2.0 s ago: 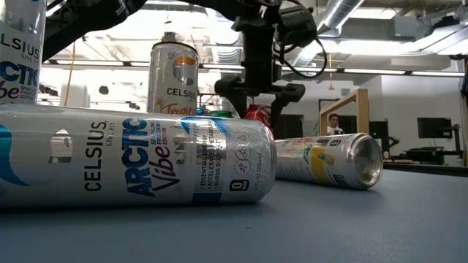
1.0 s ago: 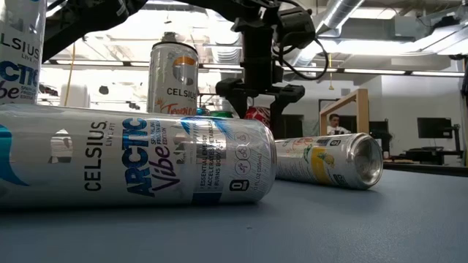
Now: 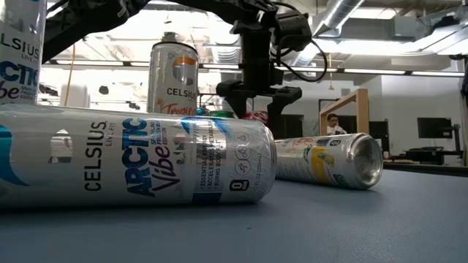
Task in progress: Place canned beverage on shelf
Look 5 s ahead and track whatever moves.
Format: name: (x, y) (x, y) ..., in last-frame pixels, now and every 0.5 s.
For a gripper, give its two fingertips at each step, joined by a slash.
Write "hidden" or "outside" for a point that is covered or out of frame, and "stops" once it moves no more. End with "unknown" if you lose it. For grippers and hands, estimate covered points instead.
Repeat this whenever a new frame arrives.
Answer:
white and yellow Celsius Tropical can: (322, 160) (322, 160) (322, 160) (322, 160) (322, 160) (322, 160) (322, 160) (325, 160) (298, 127) (268, 95) (263, 106)
robot's left gripper: (250, 115)/(276, 120) (247, 109)/(271, 115) (254, 96)/(278, 99) (261, 48)/(283, 37) outside outside outside outside outside outside outside
robot's right gripper: outside outside outside (457, 155)/(453, 159) (393, 68)/(396, 94) (317, 78)/(334, 90) (282, 133)/(304, 141) (272, 170)/(295, 173) (250, 123)/(269, 127) (247, 64)/(264, 76) (239, 80)/(256, 81)

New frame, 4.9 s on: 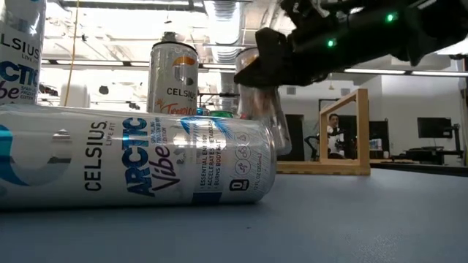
white and yellow Celsius Tropical can: (263, 103) (261, 117) (253, 123) (250, 122) (250, 122) (255, 121) stops
robot's left gripper: outside outside outside outside outside outside outside (281, 30)/(267, 11) (282, 40)/(273, 20) (277, 61)/(264, 44) (273, 73)/(261, 58)
robot's right gripper: (240, 77)/(257, 78) (240, 96)/(256, 96) (234, 102)/(251, 101) (228, 97)/(246, 95) (225, 102)/(248, 104) (232, 68)/(260, 74) outside outside outside outside outside

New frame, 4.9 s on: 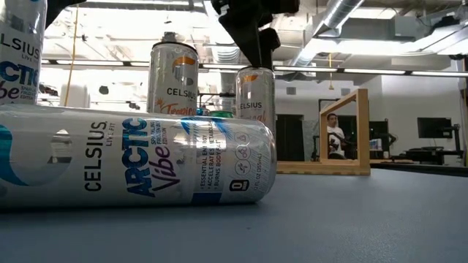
white and yellow Celsius Tropical can: (256, 121) (256, 121) (254, 121) (281, 88) (285, 86) (281, 99) (276, 113) (272, 125) (279, 131) (315, 149) (314, 150)
robot's left gripper: (275, 67)/(264, 53) (274, 79)/(263, 66) (261, 83)/(252, 74) (280, 48)/(279, 39) (281, 53)/(286, 49) (274, 83)/(279, 83) (270, 93)/(273, 95) (275, 92)/(277, 93) (272, 92)/(274, 94) (272, 86)/(275, 88) outside

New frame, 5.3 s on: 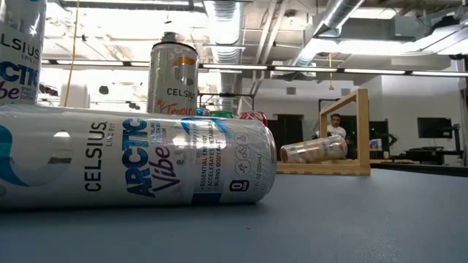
robot's right gripper: outside (375, 42)/(375, 42) (328, 18)/(328, 18) (379, 94)/(379, 94) (377, 122)/(377, 122) (375, 149)/(375, 149) (375, 164)/(375, 164) (364, 167)/(364, 167) (348, 164)/(348, 164) (343, 160)/(343, 160) (340, 155)/(340, 155)

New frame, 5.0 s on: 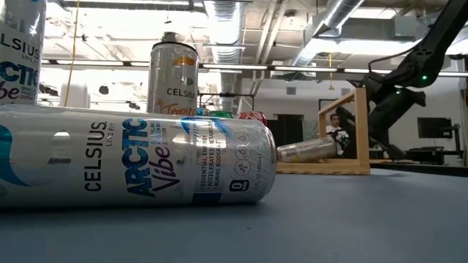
robot's left gripper: outside outside outside outside (260, 26)/(267, 14) (294, 83)/(306, 78) (295, 114)/(306, 114) (297, 120)/(308, 121) (298, 120)/(308, 122) (298, 119)/(308, 120) (297, 103)/(306, 101)
robot's right gripper: (340, 155)/(340, 155) (327, 136)/(327, 136) (336, 139)/(336, 139) (339, 143)/(339, 143) (346, 83)/(346, 83) (348, 78)/(348, 78) (346, 82)/(346, 82) (345, 86)/(345, 86) (343, 86)/(343, 86) (343, 86)/(343, 86) (341, 97)/(341, 97)

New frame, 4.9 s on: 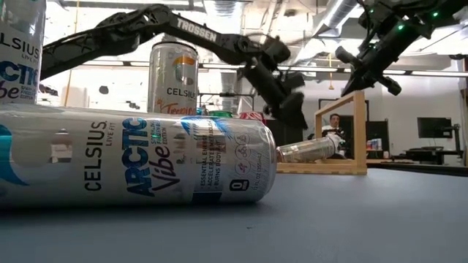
white and yellow Celsius Tropical can: (306, 150) (306, 150) (306, 150) (306, 150) (304, 151) (303, 151) (302, 150) (303, 150) (302, 150) (296, 146) (291, 140)
red soda can: (251, 137) (251, 137) (251, 137) (251, 137) (250, 137) (244, 136) (238, 135) stops
green soda can: (220, 136) (220, 136) (220, 136) (220, 136) (219, 136) (213, 136) (208, 135) stops
wooden shelf: (270, 140) (270, 140) (270, 140) (270, 140) (268, 139) (263, 138) (259, 137) stops
robot's left gripper: (299, 116)/(309, 117) (287, 119)/(297, 115) (291, 126)/(301, 124) (294, 122)/(304, 118) (293, 122)/(303, 118) (297, 121)/(307, 116) (301, 126)/(311, 125) (290, 142)/(302, 138) (294, 141)/(302, 140) (289, 133)/(297, 131) (279, 128)/(289, 125)
robot's right gripper: (342, 95)/(342, 95) (340, 102)/(340, 102) (345, 130)/(345, 130) (340, 146)/(340, 146) (338, 149)/(338, 149) (326, 144)/(326, 144) (325, 143)/(325, 143) (324, 142)/(324, 142) (325, 141)/(325, 141) (339, 127)/(339, 127) (336, 127)/(336, 127)

